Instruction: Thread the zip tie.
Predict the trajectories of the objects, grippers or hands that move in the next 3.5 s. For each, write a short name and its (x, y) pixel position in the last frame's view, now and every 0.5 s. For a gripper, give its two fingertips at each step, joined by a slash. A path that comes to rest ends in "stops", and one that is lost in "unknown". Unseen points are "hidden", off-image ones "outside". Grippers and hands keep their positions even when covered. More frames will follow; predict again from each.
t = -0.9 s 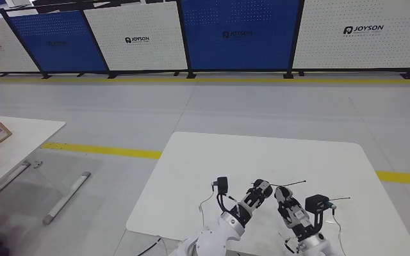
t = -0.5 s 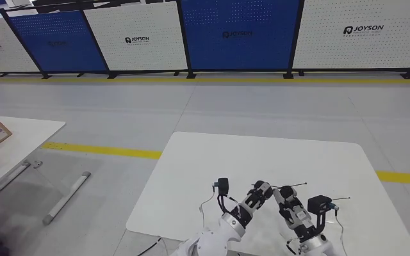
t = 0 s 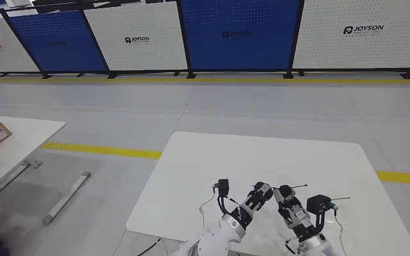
black zip tie: (280, 188) (277, 187) (278, 188) (277, 188) (276, 188) (273, 187) (265, 179) (266, 179)
robot's left gripper: (268, 183)/(268, 183) (269, 184)/(269, 183) (274, 184)/(274, 184) (274, 183)/(274, 183) (277, 183)/(277, 183) (277, 181)/(277, 181) (262, 173)/(262, 173) (263, 174)/(263, 174)
robot's right gripper: (272, 188)/(280, 186) (276, 187)/(276, 187) (273, 188)/(273, 188) (272, 189)/(272, 189) (271, 191)/(272, 191) (272, 190)/(272, 190) (278, 196)/(301, 191) (286, 195)/(310, 191)

